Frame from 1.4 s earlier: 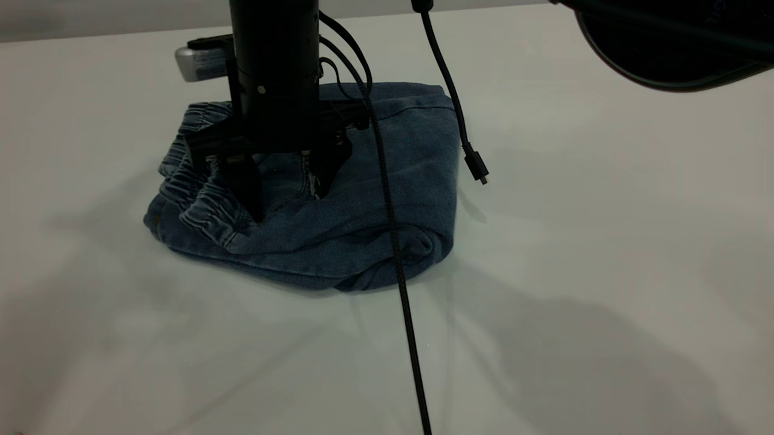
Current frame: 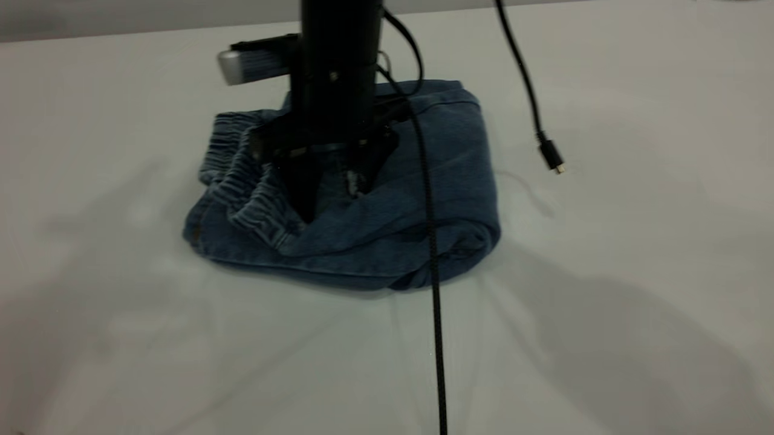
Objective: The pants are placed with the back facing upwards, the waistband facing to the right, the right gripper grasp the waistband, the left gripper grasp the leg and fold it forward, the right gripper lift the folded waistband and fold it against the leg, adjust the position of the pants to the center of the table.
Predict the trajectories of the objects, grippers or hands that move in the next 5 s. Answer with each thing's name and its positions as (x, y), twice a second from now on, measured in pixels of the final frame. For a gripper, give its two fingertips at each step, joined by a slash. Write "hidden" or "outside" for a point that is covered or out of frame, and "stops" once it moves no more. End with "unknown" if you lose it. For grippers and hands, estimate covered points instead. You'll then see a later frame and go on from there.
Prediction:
robot's right gripper: (328, 207)/(363, 192) (271, 180)/(311, 174) (195, 16)/(247, 21) outside stops

